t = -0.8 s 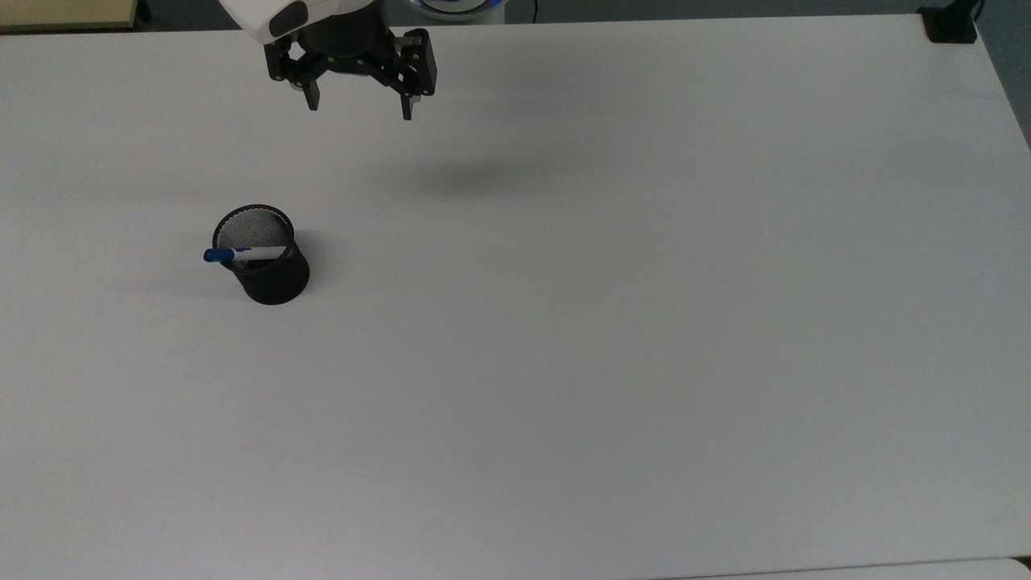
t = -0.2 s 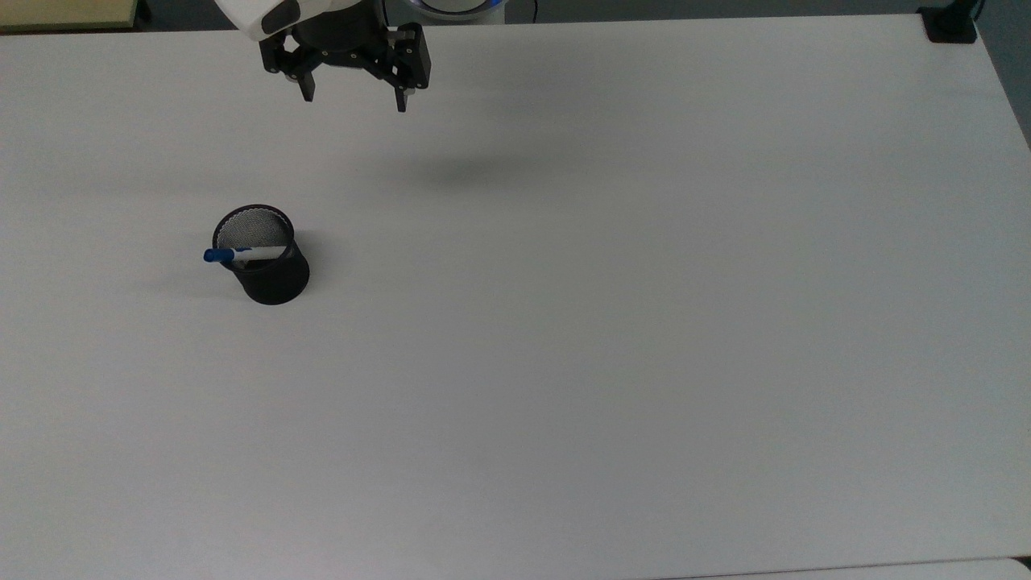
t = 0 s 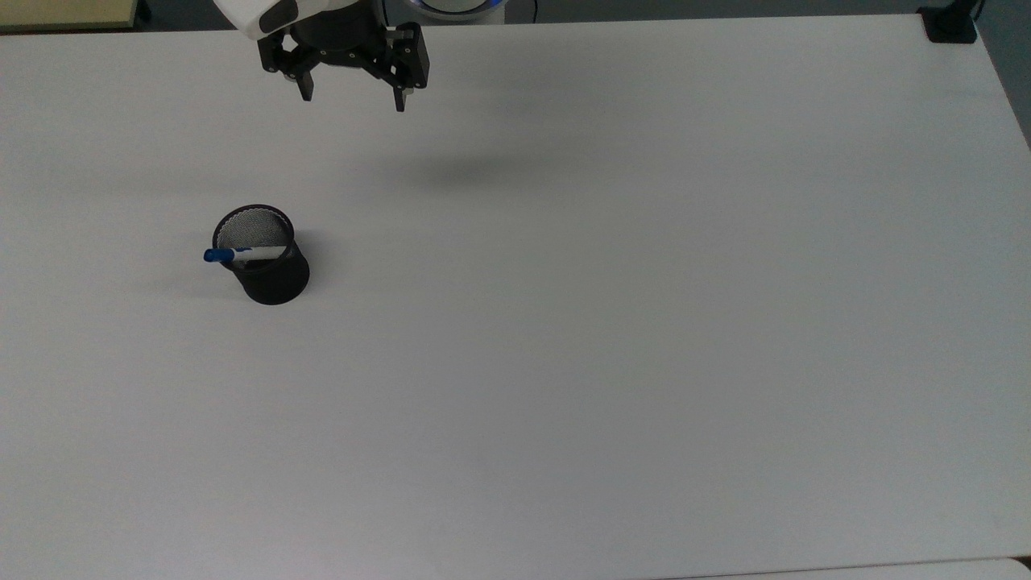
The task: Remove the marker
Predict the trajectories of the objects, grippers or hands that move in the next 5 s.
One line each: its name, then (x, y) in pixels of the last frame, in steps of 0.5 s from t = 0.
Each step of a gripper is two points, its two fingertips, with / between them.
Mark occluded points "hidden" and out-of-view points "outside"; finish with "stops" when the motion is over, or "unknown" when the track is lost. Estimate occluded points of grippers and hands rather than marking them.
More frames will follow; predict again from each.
white marker with blue cap: (248, 255) (248, 255) (248, 255) (248, 255) (248, 255) (248, 255) (248, 254) (246, 258) (237, 257) (234, 224) (380, 204)
gripper: (313, 97)/(398, 106) (265, 102)/(352, 115) (177, 161)/(259, 182) (157, 201)/(226, 223) (168, 232)/(222, 250) (183, 248)/(227, 264) (193, 254)/(222, 264) (206, 260)/(222, 266) (186, 248)/(197, 251) (165, 199)/(178, 202) (341, 200)/(355, 201)

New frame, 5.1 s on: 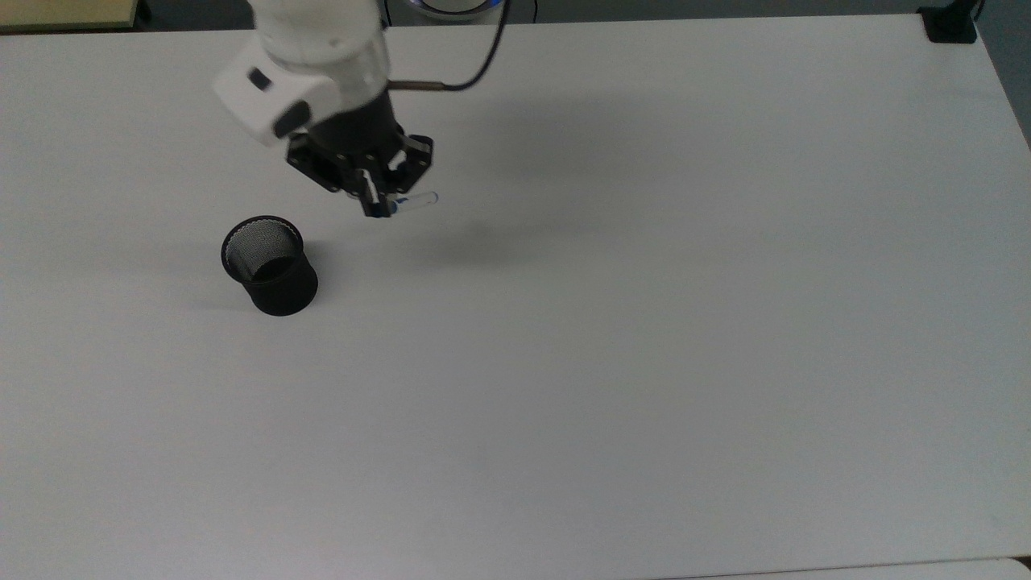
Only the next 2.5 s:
white marker with blue cap: (406, 201) hidden hidden (522, 221) (560, 217) (583, 214)
gripper: (371, 210)/(384, 210) (464, 245)/(475, 243) (490, 254)/(500, 250) (461, 257)/(528, 249) (359, 138)/(447, 148) (329, 80)/(417, 95)

